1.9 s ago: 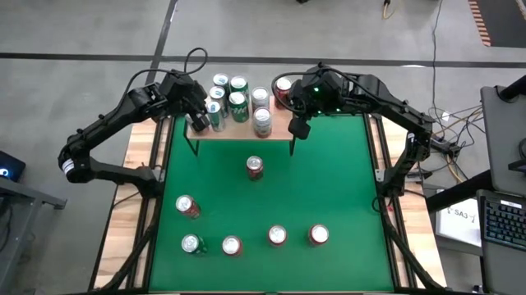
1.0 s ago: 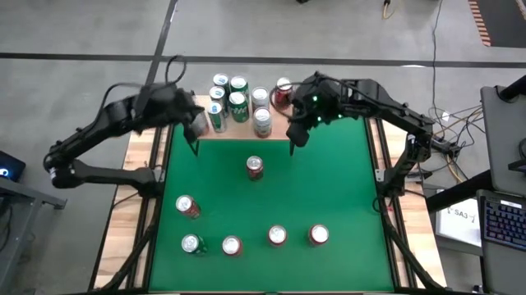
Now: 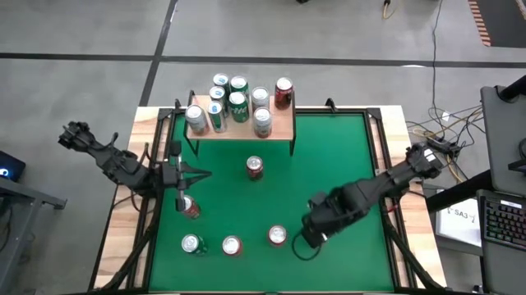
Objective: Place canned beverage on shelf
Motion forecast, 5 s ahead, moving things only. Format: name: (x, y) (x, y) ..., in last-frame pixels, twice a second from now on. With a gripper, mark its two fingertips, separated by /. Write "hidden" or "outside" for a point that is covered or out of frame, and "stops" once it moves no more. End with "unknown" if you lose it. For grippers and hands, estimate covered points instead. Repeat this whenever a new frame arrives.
robot's left gripper: (211, 173)/(211, 173) (215, 177)/(215, 177) (212, 169)/(212, 169) (208, 164)/(208, 164) (208, 163)/(208, 163) (208, 163)/(208, 163) (208, 164)/(208, 164) (208, 163)/(208, 163) (208, 157)/(208, 157) (210, 136)/(210, 136) (206, 125)/(206, 125)
robot's right gripper: (326, 232)/(326, 232) (333, 239)/(333, 239) (326, 237)/(335, 233) (319, 240)/(340, 232) (314, 238)/(335, 230) (312, 237)/(332, 229) (304, 232)/(323, 221) (285, 191)/(296, 171) (268, 155)/(273, 143) (261, 113)/(261, 113) (259, 99)/(259, 99)

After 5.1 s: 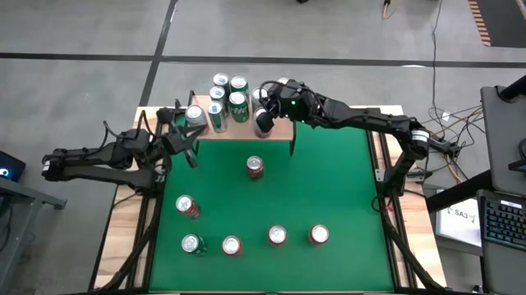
robot's right gripper: (259, 100)/(259, 100) (252, 86)/(252, 86) (254, 72)/(254, 72) (249, 76)/(249, 76) (241, 97)/(241, 97) (255, 104)/(255, 104) (270, 103)/(270, 103) (275, 87)/(275, 87) (276, 86)/(276, 86) (267, 85)/(267, 85) (256, 94)/(257, 94)

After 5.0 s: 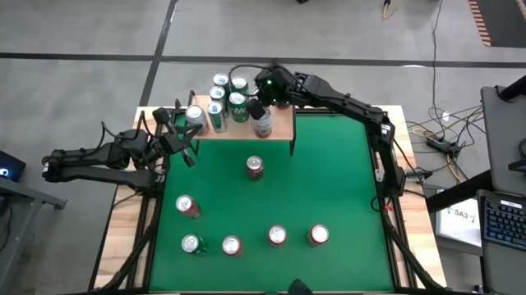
robot's right gripper: (256, 94)/(257, 94) (258, 94)/(258, 94) (262, 91)/(262, 91) (264, 88)/(264, 88) (254, 100)/(254, 100) (254, 121)/(254, 121) (257, 117)/(257, 117) (263, 120)/(263, 120) (261, 94)/(261, 94) stops

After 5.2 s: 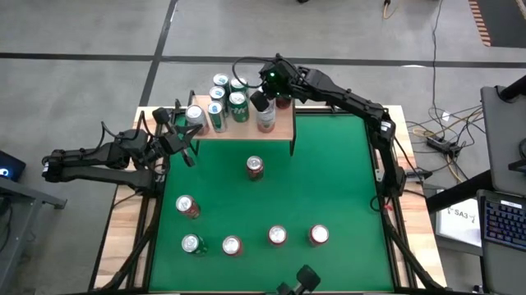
robot's left gripper: (202, 124)/(202, 124) (202, 124)/(202, 124) (202, 124)/(202, 124) (202, 124)/(202, 124) (202, 124)/(202, 124) (199, 123)/(199, 123) (190, 120)/(190, 120) stops
robot's right gripper: (263, 87)/(263, 87) (262, 93)/(262, 93) (263, 97)/(263, 97) (262, 100)/(262, 100) (264, 99)/(264, 99) (260, 93)/(260, 93) (242, 94)/(242, 94) (238, 101)/(238, 101) stops

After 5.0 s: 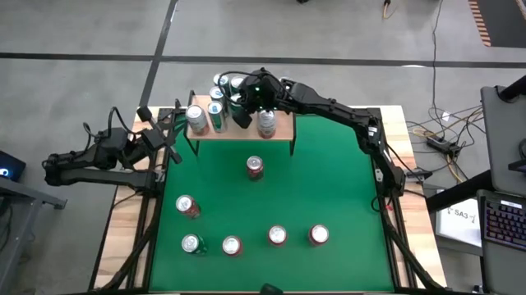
green can: (238, 107) (238, 107) (241, 108) (242, 110) (242, 112) (242, 113) (242, 114) (244, 116) (246, 117) (246, 119) (247, 122)
robot's right gripper: (238, 101)/(238, 101) (234, 98)/(234, 98) (238, 102)/(238, 102) (237, 101)/(237, 101) (238, 106)/(238, 106) (238, 106)/(238, 106) (235, 105)/(235, 105) (238, 109)/(238, 109) (238, 106)/(238, 106) (238, 108)/(238, 108) (238, 112)/(238, 112)

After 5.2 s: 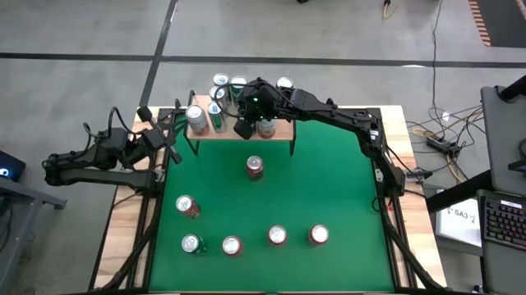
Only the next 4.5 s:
robot's left gripper: (189, 120)/(189, 120) (189, 120)/(189, 120) (189, 120)/(189, 120) (190, 120)/(190, 120) (189, 120)/(189, 120) (189, 120)/(189, 120) (189, 120)/(189, 120) (200, 130)/(200, 130) (229, 101)/(229, 101) (239, 78)/(239, 78)
robot's right gripper: (239, 112)/(239, 112) (240, 110)/(240, 110) (237, 86)/(237, 86) (239, 77)/(239, 77) (239, 81)/(239, 81) (242, 84)/(242, 84) (242, 81)/(242, 81) (245, 85)/(245, 85) (291, 74)/(291, 74) (296, 78)/(296, 78)

